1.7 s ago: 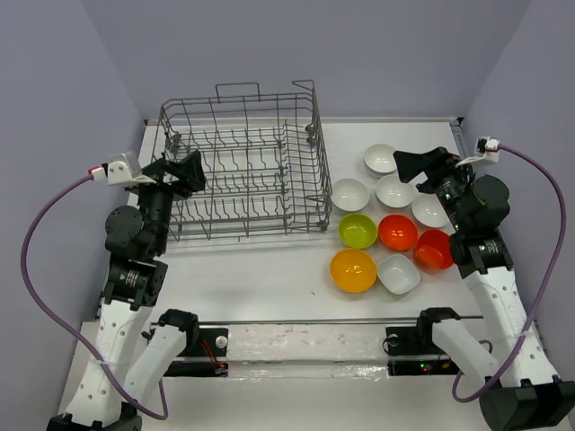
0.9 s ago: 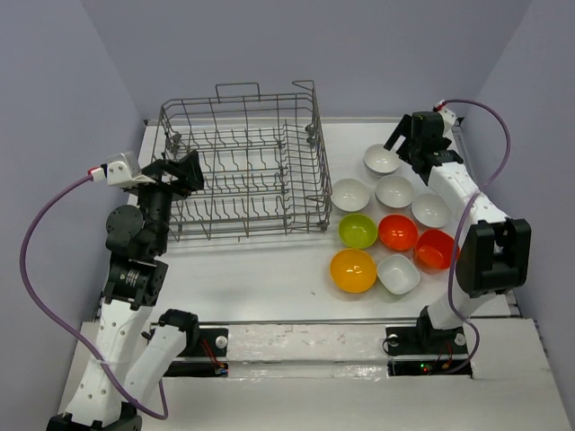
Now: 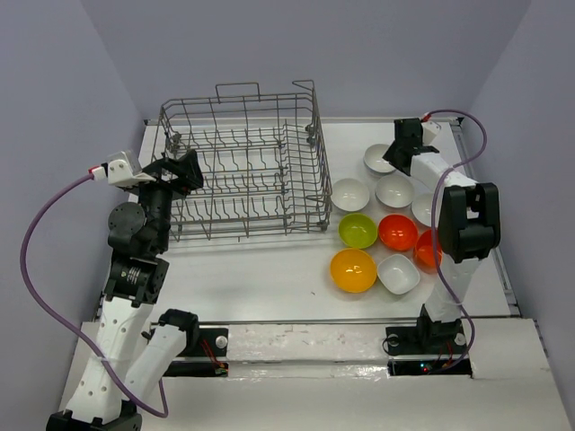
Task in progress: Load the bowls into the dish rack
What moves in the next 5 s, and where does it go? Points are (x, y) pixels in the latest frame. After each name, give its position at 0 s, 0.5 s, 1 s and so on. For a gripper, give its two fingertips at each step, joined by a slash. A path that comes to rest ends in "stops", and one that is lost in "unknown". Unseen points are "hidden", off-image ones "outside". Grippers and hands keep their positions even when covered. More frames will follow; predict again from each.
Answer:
round white bowl: (381, 159) (385, 145) (390, 131) (394, 118) (312, 126) (257, 146) (249, 147) (248, 145) (247, 151) (256, 156) (253, 155)
robot's left gripper: (162, 158)/(193, 149) (162, 159)/(193, 149) (163, 159)/(194, 150) (166, 152)/(198, 143) (163, 109)/(199, 100) (208, 134)/(235, 130) (217, 150)/(236, 147) (219, 149)/(234, 147) (225, 153)/(240, 151) stops
robot's right gripper: (394, 158)/(407, 166) (398, 162)/(405, 167) (400, 164)/(400, 164) (412, 128)/(412, 128) (325, 123)/(325, 123) (276, 137)/(276, 137) (273, 137)/(273, 137) (272, 134)/(272, 134) (270, 135)/(270, 135) (280, 141)/(280, 141) (276, 127)/(276, 127)

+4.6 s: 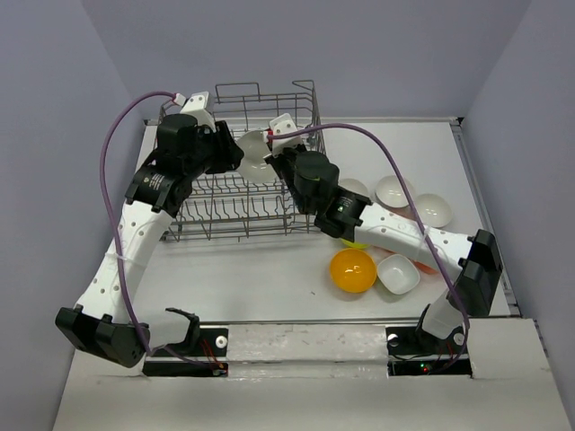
round white bowl: (258, 157) (252, 154) (246, 151) (242, 147) (244, 140) (243, 140) (240, 148) (232, 132) (202, 113) (178, 104) (171, 110)
robot's left gripper: (229, 153)/(242, 152) (229, 153)/(243, 152) (231, 156)/(240, 155) (230, 152)/(238, 152) (227, 154)/(239, 153) (233, 148)/(233, 148) (228, 152)/(229, 152) (218, 140)/(218, 140) (184, 108)/(184, 108) (162, 121)/(162, 121) (154, 117)/(154, 117)
robot's right gripper: (280, 137)/(280, 137) (273, 126)/(273, 126) (259, 130)/(259, 130) (260, 125)/(260, 125) (264, 122)/(264, 122) (267, 121)/(267, 121) (256, 125)/(277, 114) (292, 112)/(322, 104) (350, 145)/(379, 143) (352, 167)/(380, 164) (340, 181)/(366, 177)

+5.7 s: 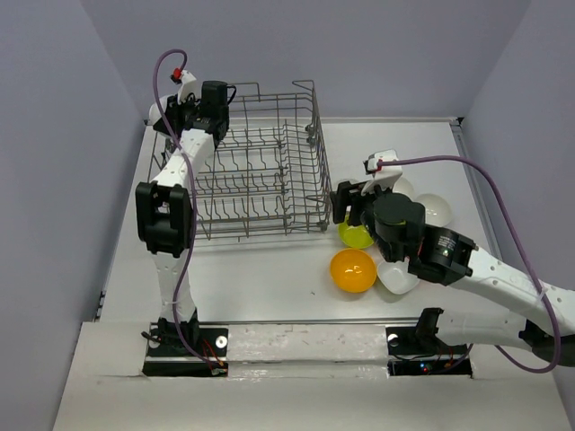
round white bowl: (165, 115) (162, 119) (164, 121) (159, 122) (160, 122) (165, 126) (168, 130) (173, 134) (173, 136) stops
robot's left gripper: (156, 127)/(156, 126) (153, 129)/(153, 129) (155, 129)/(155, 129) (149, 130)/(149, 130) (150, 130)/(150, 130) (155, 134)/(155, 134) (161, 133)/(161, 133) (166, 130)/(166, 131) (167, 133)/(167, 133) (167, 133)/(167, 133) (169, 135)/(170, 137)

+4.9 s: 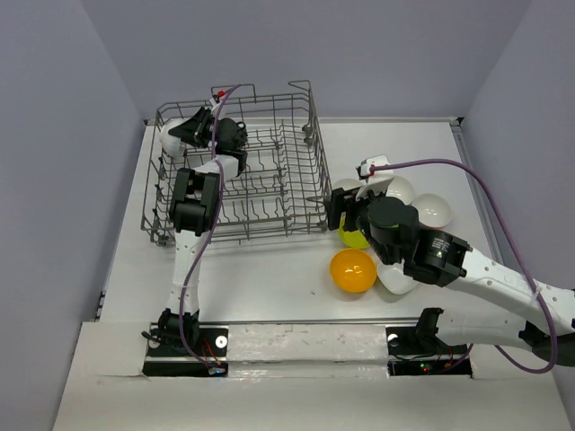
round white bowl: (175, 137) (179, 142) (181, 148) (182, 153) (183, 153) (184, 153) (184, 153) (184, 153) (184, 153) hidden hidden
robot's left gripper: (168, 133)/(169, 135) (169, 138)/(172, 142) (169, 139)/(174, 145) (168, 138)/(176, 148) (166, 141)/(177, 149) (171, 142)/(184, 148) (174, 139)/(187, 145) (183, 133)/(201, 138) (203, 104)/(233, 103) (209, 125)/(245, 122) (210, 147)/(245, 147)
robot's right gripper: (325, 197)/(351, 190) (325, 197)/(351, 190) (325, 197)/(351, 190) (325, 198)/(352, 190) (324, 198)/(351, 190) (324, 198)/(351, 190) (324, 199)/(350, 191) (324, 198)/(350, 190) (343, 189)/(372, 187) (400, 177)/(426, 187) (426, 199)/(448, 216)

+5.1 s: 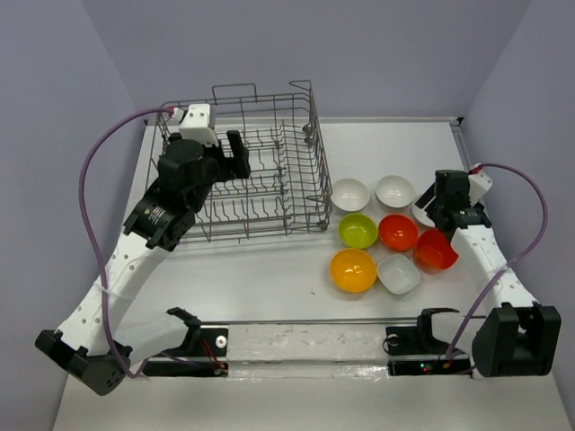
round white bowl: (431, 210) (431, 210) (431, 210) (432, 209) (433, 209) (408, 192) (365, 165) (322, 138) (293, 141) (274, 144) (264, 134)
robot's left gripper: (212, 150)/(247, 150) (217, 153)/(251, 154) (218, 154)/(252, 155) (218, 154)/(252, 155) (218, 155)/(252, 156) (220, 156)/(253, 157) (226, 156)/(259, 158) (239, 145)/(270, 146) (239, 145)/(270, 145) (233, 147)/(265, 145) (233, 148)/(265, 146)
robot's right gripper: (429, 203)/(451, 220) (441, 208)/(458, 228) (445, 208)/(457, 225) (442, 212)/(452, 227) (446, 223)/(446, 225) (454, 217)/(454, 217) (447, 169)/(447, 169) (346, 137)/(346, 137) (298, 138)/(298, 138) (290, 134)/(290, 134) (294, 128)/(295, 128)

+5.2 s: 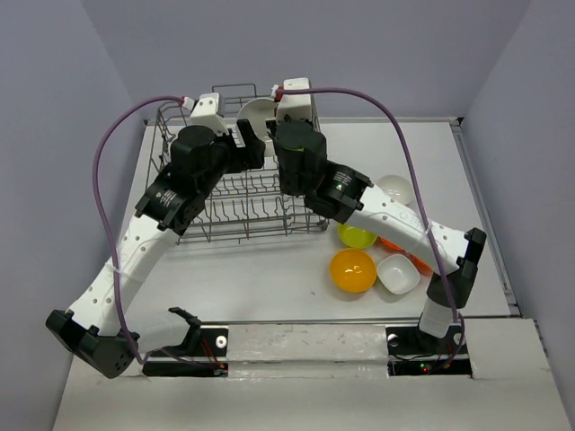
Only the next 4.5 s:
round white bowl: (263, 127) (260, 132) (257, 138) (257, 146) (258, 153) (258, 152) (242, 137) (209, 107) (189, 96) (186, 107)
robot's left gripper: (232, 146)/(264, 144) (233, 144)/(258, 141) (243, 148)/(250, 147) (241, 149)/(245, 148) (241, 153)/(244, 152) (241, 152)/(243, 152) (234, 147)/(236, 146) (177, 100)/(179, 100) (172, 103)/(173, 102) (169, 102)/(170, 102)
robot's right gripper: (292, 117)/(292, 117) (290, 123)/(290, 123) (287, 128)/(287, 128) (282, 128)/(286, 127) (273, 129)/(286, 127) (271, 128)/(294, 126) (280, 124)/(306, 121) (335, 136)/(363, 135) (352, 169)/(378, 168) (359, 178)/(385, 177)

